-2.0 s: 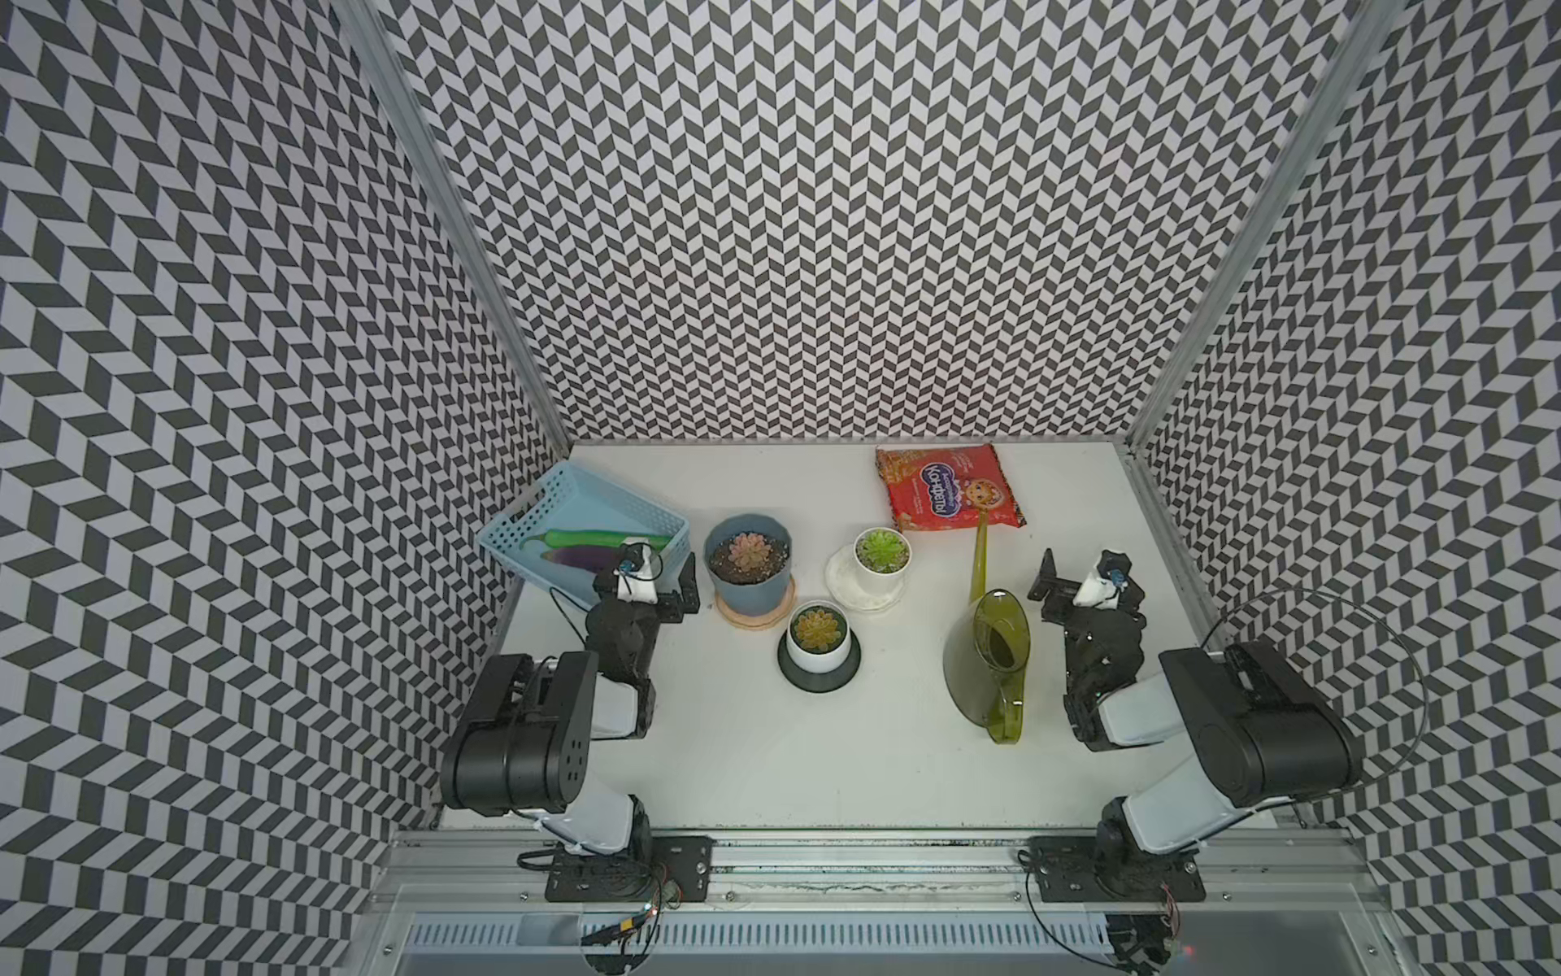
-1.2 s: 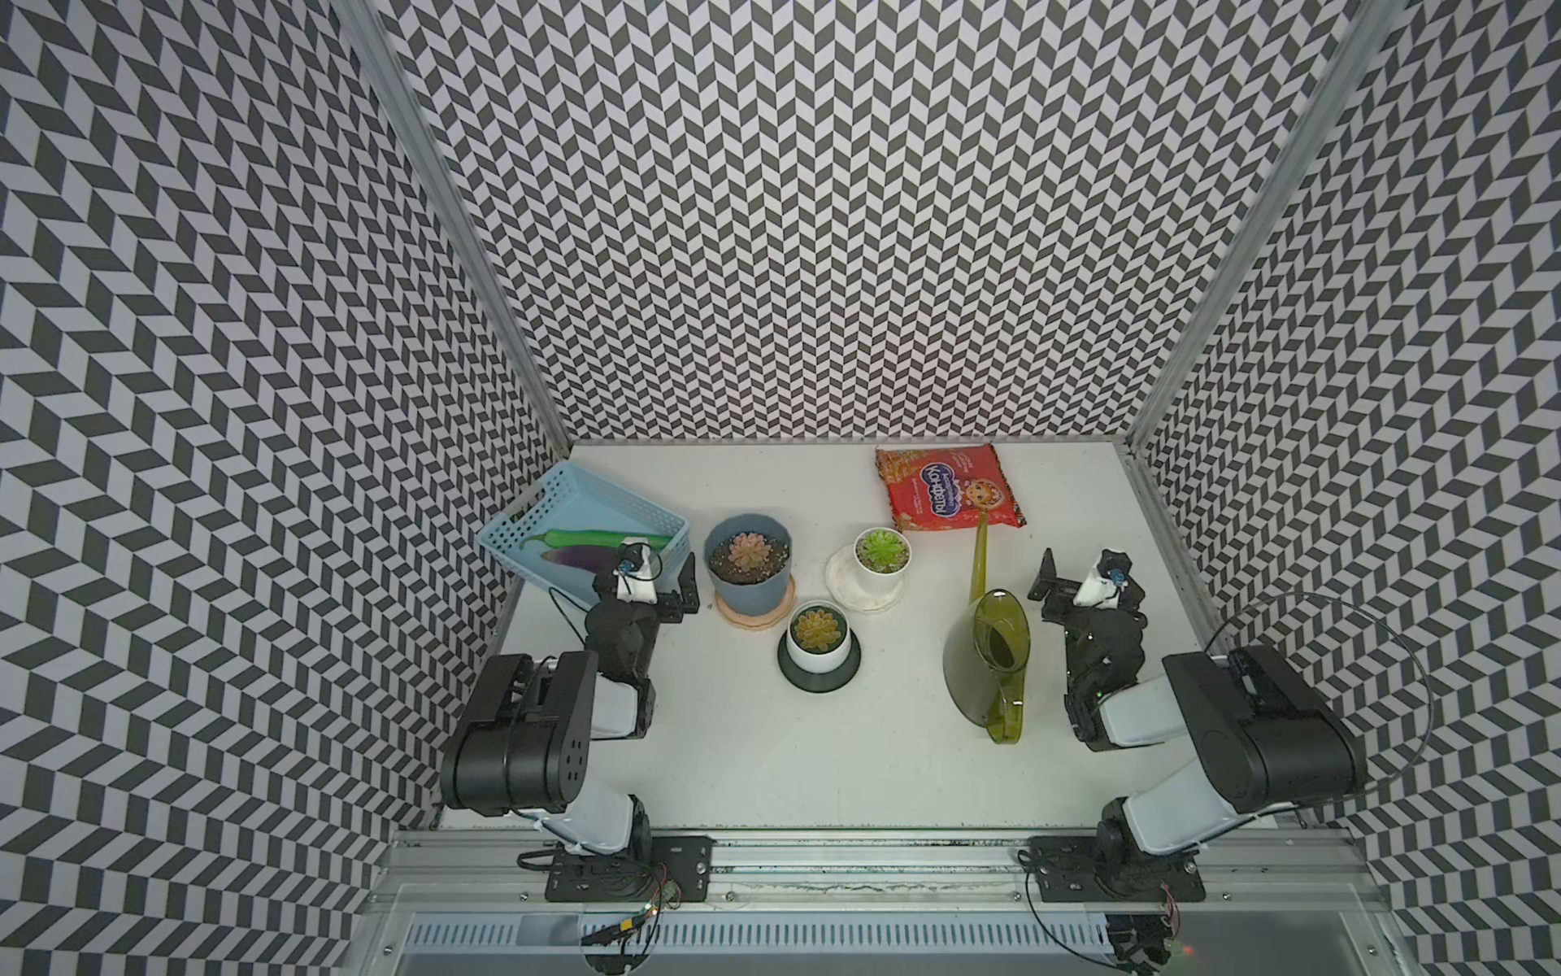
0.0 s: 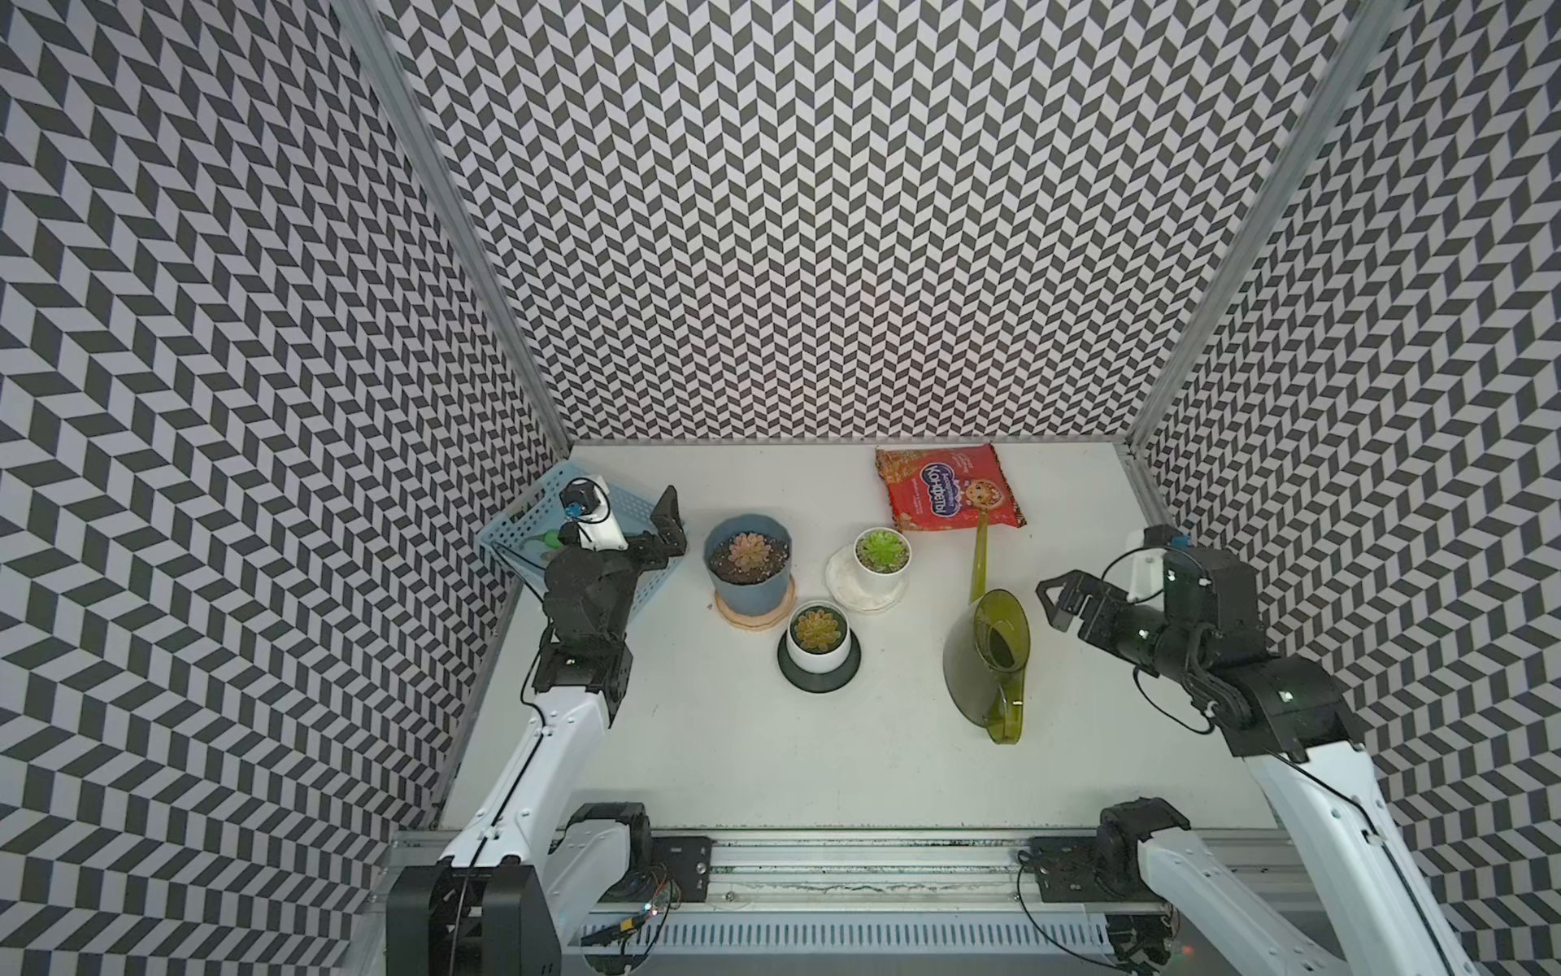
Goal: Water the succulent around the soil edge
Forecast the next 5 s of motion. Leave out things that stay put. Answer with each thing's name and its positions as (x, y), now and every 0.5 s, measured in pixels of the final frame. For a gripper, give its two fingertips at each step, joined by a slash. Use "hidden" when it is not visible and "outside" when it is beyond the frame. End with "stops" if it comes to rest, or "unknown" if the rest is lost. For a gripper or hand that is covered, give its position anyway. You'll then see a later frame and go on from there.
robot's right gripper: (1038, 587)/(1097, 614) (1034, 697)/(1090, 725) (1000, 706)/(1056, 725) (976, 725)/(1022, 732) (989, 708)/(1016, 712) (1005, 695)/(1024, 698) (999, 673)/(1019, 671) (1002, 674)/(1020, 668) (993, 708)/(1010, 702) stops

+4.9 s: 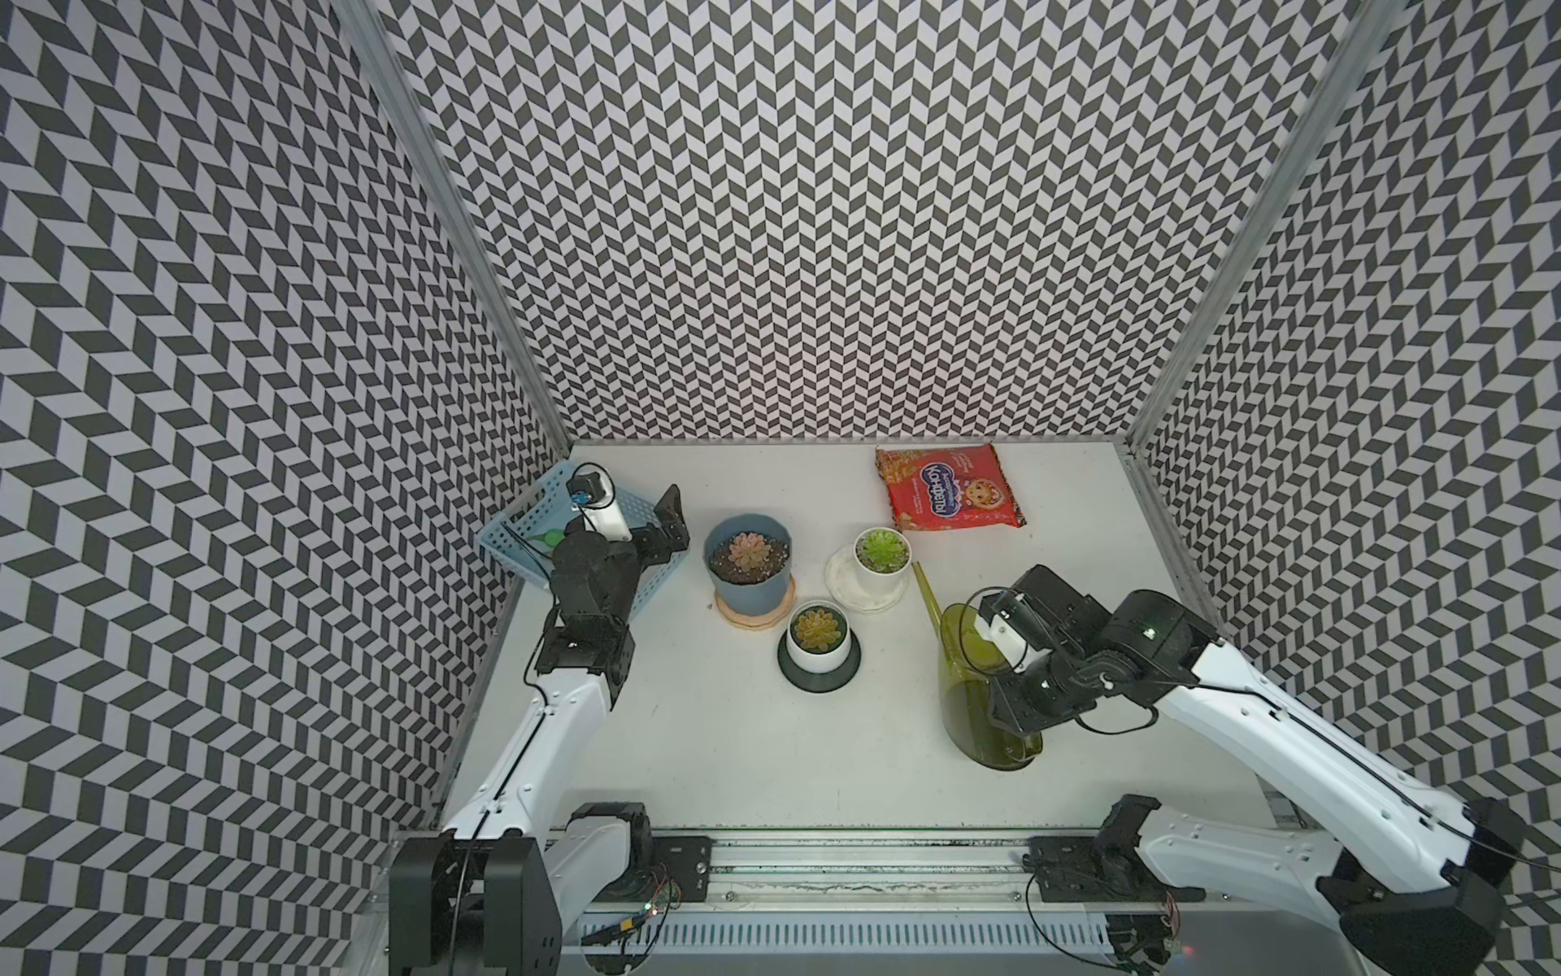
olive green watering can: (985, 681) (980, 666) (980, 669) (980, 666) (980, 664) (978, 654) (974, 645) (966, 634) (951, 647) (934, 664) (939, 669)
robot's right gripper: (992, 718)/(1009, 712) (987, 706)/(1004, 700) (988, 707)/(1005, 701) (989, 706)/(1006, 700) (985, 698)/(1002, 692) (981, 690)/(999, 684) (980, 678)/(998, 672) (971, 671)/(988, 665) (962, 681)/(978, 675) (950, 701)/(965, 694) (951, 704)/(967, 698)

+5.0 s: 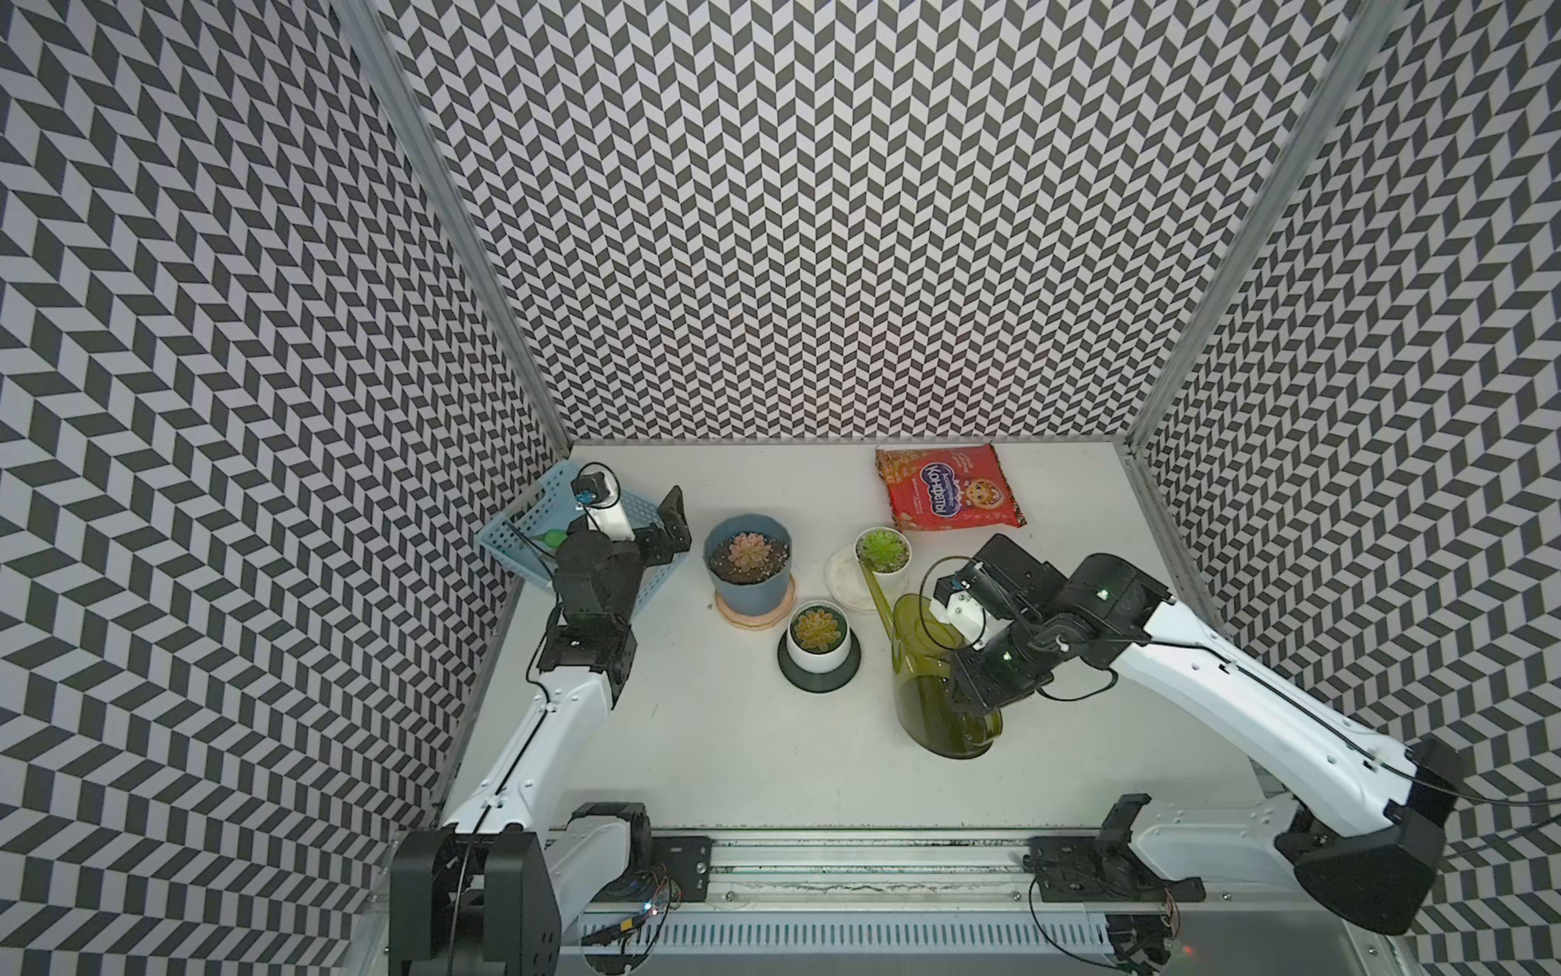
olive green watering can: (939, 669) (942, 670) (944, 671) (946, 669) (952, 671) (952, 679) (957, 685) (964, 684) (972, 681) (967, 667) (913, 671)
robot's right gripper: (951, 704)/(967, 698) (951, 706)/(967, 699) (954, 704)/(970, 698) (955, 702)/(971, 696) (961, 705)/(977, 699) (961, 715)/(977, 709) (967, 722)/(983, 716) (971, 719)/(988, 713) (980, 717)/(996, 712) (980, 705)/(998, 701) (937, 706)/(952, 699)

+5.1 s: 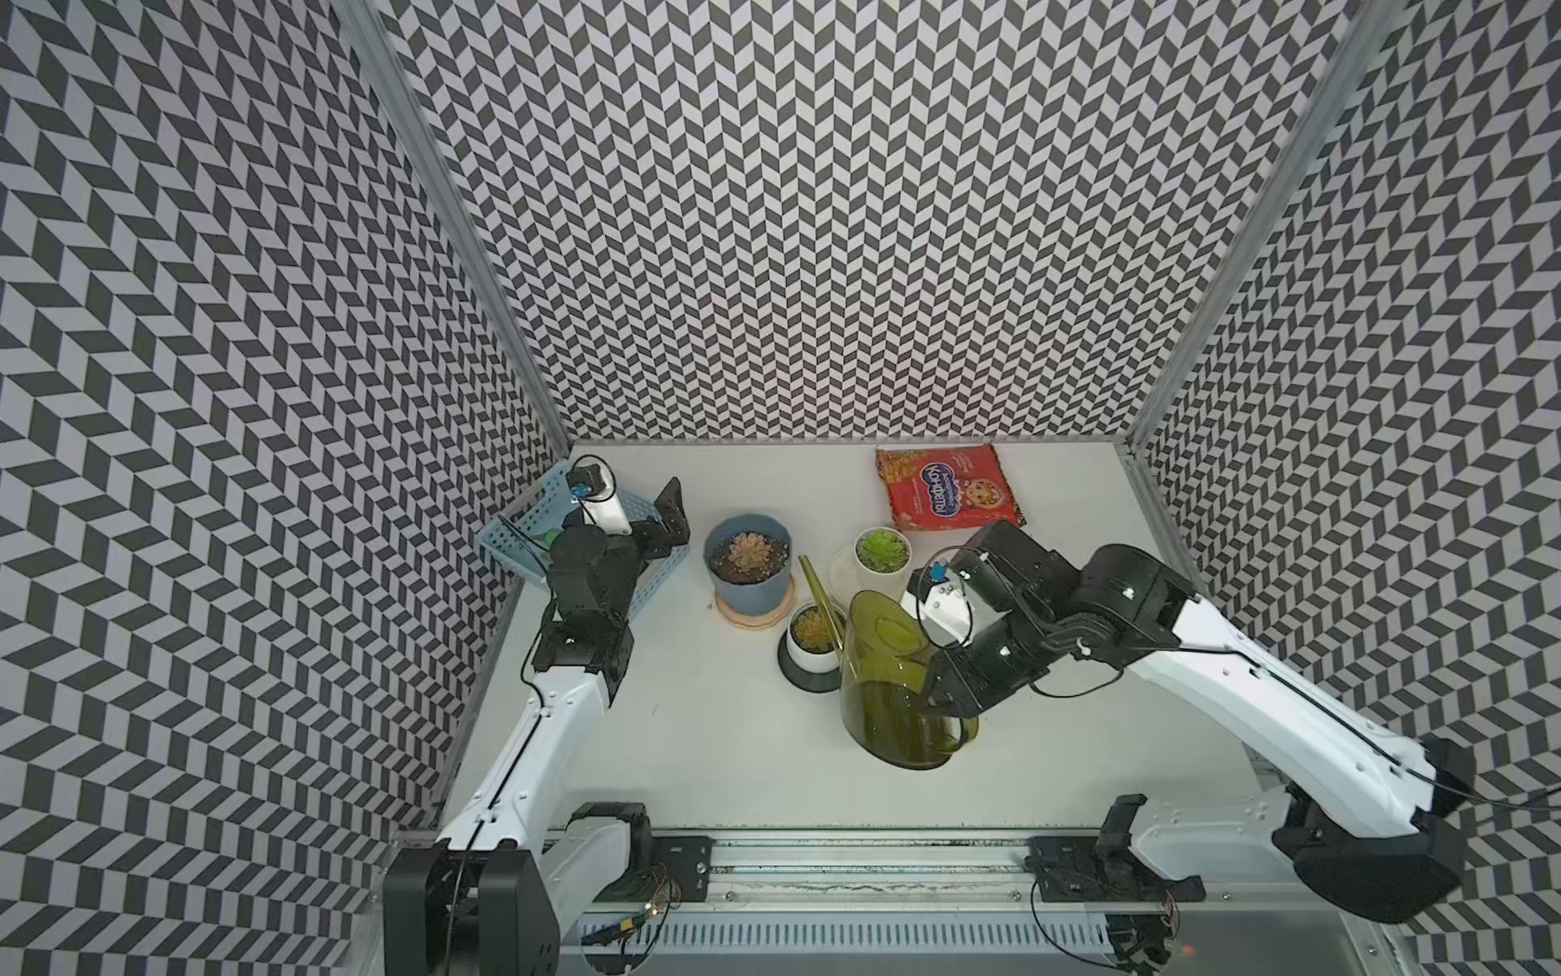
olive green watering can: (900, 673) (856, 676) (887, 682) (914, 746) (917, 761) (915, 760) (912, 759) (922, 762) (932, 765) (934, 753) (933, 737)
robot's right gripper: (922, 708)/(936, 700) (885, 696)/(898, 692) (907, 694)/(920, 690) (947, 778)/(959, 773) (947, 790)/(960, 786) (936, 781)/(950, 778) (939, 783)/(953, 779) (950, 790)/(964, 786) (957, 792)/(971, 788) (958, 779)/(972, 776) (954, 759)/(968, 757)

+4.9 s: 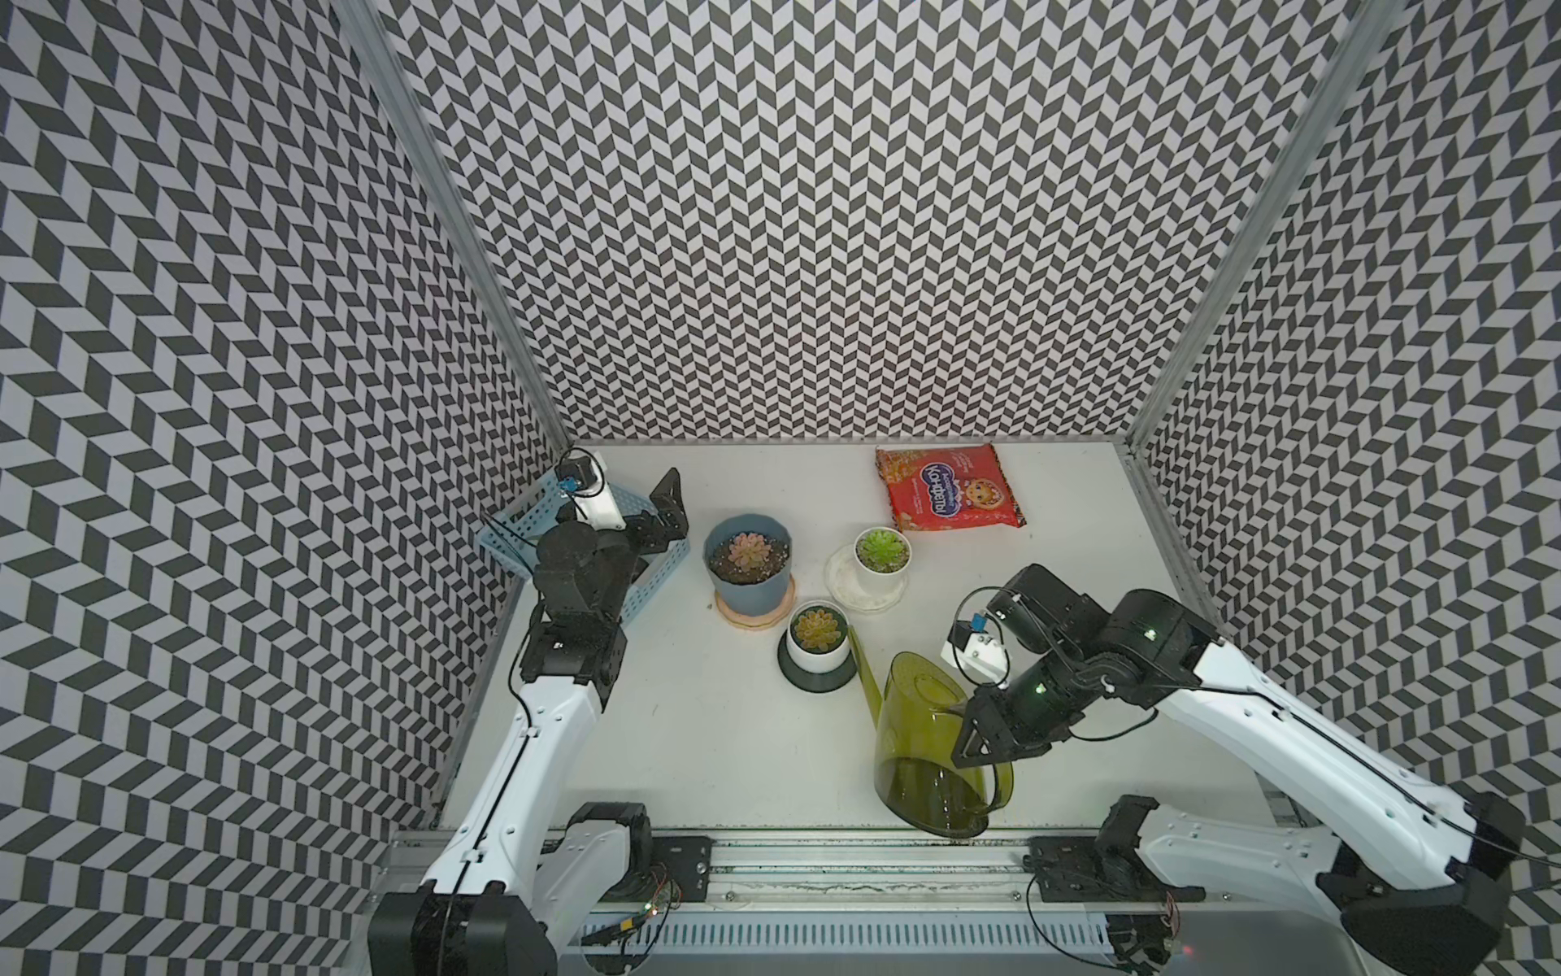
olive green watering can: (934, 739) (927, 729) (920, 719) (912, 713) (908, 726) (905, 739) (899, 746) (883, 718) (918, 647) (971, 612) (1006, 622)
robot's left gripper: (606, 483)/(674, 473) (606, 483)/(674, 473) (607, 483)/(674, 473) (606, 483)/(674, 473) (606, 482)/(674, 473) (606, 483)/(674, 473) (606, 483)/(674, 473) (606, 483)/(674, 473) (608, 484)/(676, 475) (619, 483)/(686, 477) (671, 478)/(732, 477)
robot's right gripper: (956, 762)/(970, 760) (950, 750)/(964, 747) (942, 741)/(956, 738) (933, 728)/(947, 725) (922, 735)/(935, 731) (917, 758)/(930, 754) (930, 779)/(944, 775) (907, 747)/(920, 743) (909, 669)/(923, 669) (991, 636)/(1008, 634) (1004, 654)/(1022, 655)

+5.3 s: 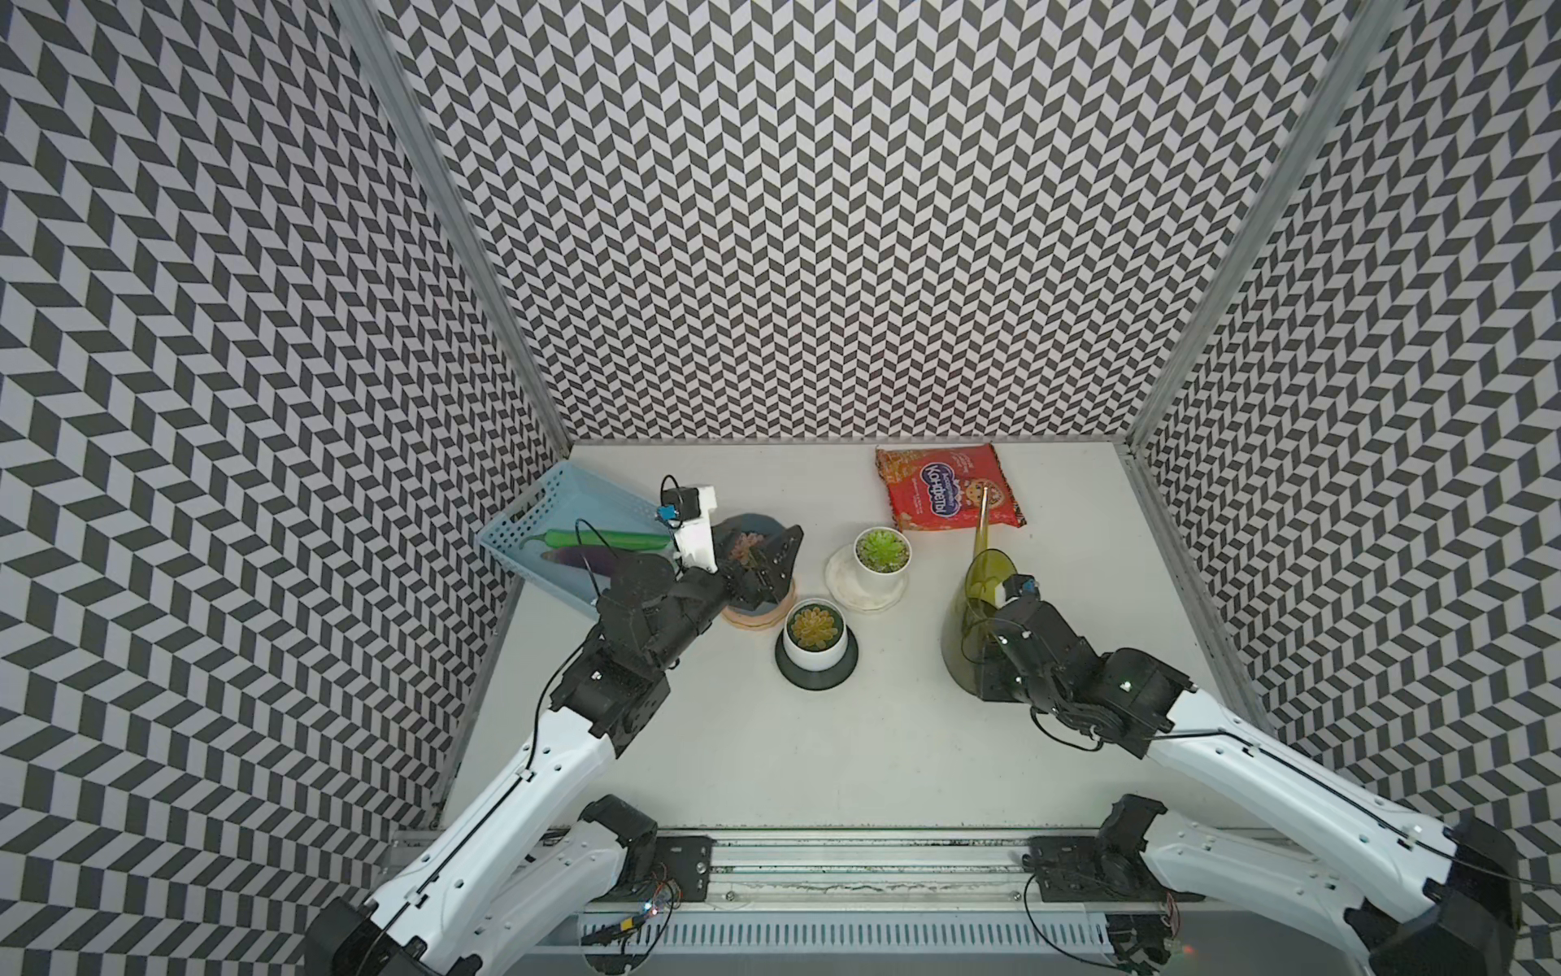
olive green watering can: (985, 622) (978, 627) (970, 631) (972, 630) (976, 627) (932, 612) (976, 556) (900, 520) (804, 569) (758, 599) (756, 598)
robot's left gripper: (740, 522)/(796, 529) (820, 577)/(879, 599) (875, 632)/(936, 664) (946, 688)/(1001, 717) (990, 683)/(1029, 705) (1006, 681)/(1014, 685) (1060, 653)/(1066, 659) (979, 596)/(983, 600) (849, 625)/(849, 625) (794, 578)/(793, 574) (799, 559)/(799, 555)
robot's right gripper: (973, 659)/(991, 660) (955, 665)/(979, 668) (971, 631)/(1039, 643) (1079, 567)/(1159, 592) (1081, 569)/(1162, 593) (1072, 571)/(1154, 592) (1070, 554)/(1151, 575) (1063, 549)/(1147, 566) (1049, 539)/(1135, 550) (1027, 536)/(1112, 541) (1025, 526)/(1111, 529)

